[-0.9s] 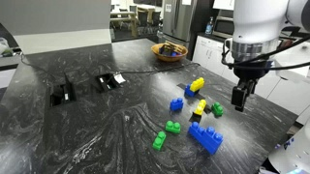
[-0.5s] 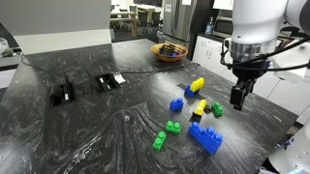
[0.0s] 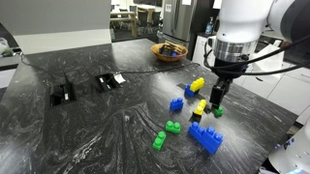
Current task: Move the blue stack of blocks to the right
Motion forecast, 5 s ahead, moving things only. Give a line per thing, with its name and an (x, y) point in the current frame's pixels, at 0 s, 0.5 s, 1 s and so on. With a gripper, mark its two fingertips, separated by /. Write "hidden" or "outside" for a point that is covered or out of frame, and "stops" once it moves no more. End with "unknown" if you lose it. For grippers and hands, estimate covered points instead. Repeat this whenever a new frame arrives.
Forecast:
large blue block stack: (205, 138) (205, 138) (205, 138) (205, 138) (205, 138) (205, 138) (205, 138) (206, 137) (206, 134) (207, 123) (220, 108)
gripper: (223, 91)/(215, 106) (217, 103)/(210, 119) (218, 105)/(211, 121) (215, 112)/(206, 127) (217, 127)/(206, 141) (224, 142)/(212, 156) (223, 136)/(210, 149) (219, 133)/(210, 142) (215, 135)/(210, 139) (214, 126)/(209, 130) (225, 108)/(219, 110)

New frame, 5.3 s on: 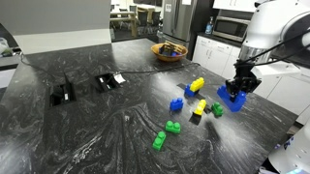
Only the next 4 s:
large blue block stack: (232, 99) (247, 93) (250, 92) (242, 88) (233, 84) (223, 82) (221, 83) (220, 86) (220, 89)
gripper: (239, 99)/(232, 100) (257, 93)/(249, 93) (257, 93)/(249, 93) (250, 91)/(242, 89) (228, 79)/(222, 76) (220, 80)/(216, 77) (219, 86)/(216, 83) (222, 85)/(215, 78) (223, 83)/(216, 75)

